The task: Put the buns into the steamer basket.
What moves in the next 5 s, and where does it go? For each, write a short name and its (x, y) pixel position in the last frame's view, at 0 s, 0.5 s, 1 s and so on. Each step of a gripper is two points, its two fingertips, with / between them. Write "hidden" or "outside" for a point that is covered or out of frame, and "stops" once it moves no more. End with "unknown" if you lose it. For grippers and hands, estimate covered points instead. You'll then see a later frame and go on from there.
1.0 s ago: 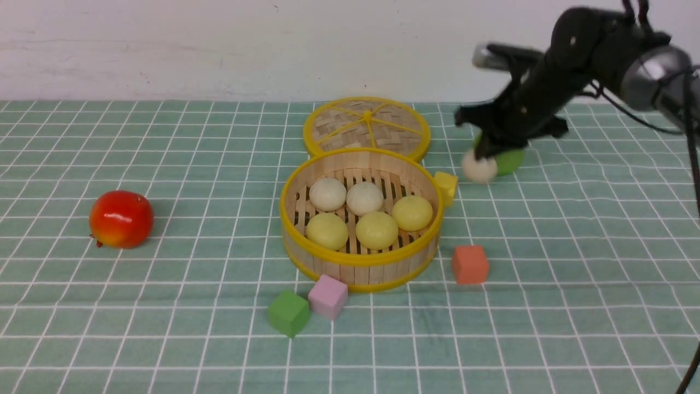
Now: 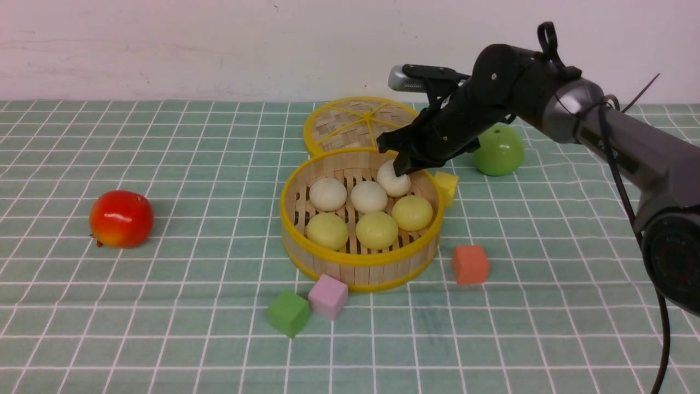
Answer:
robot's right gripper: (399, 167)/(401, 167) (402, 163)/(404, 163) (393, 161)/(416, 161) (496, 6)/(513, 3) outside outside outside outside stops

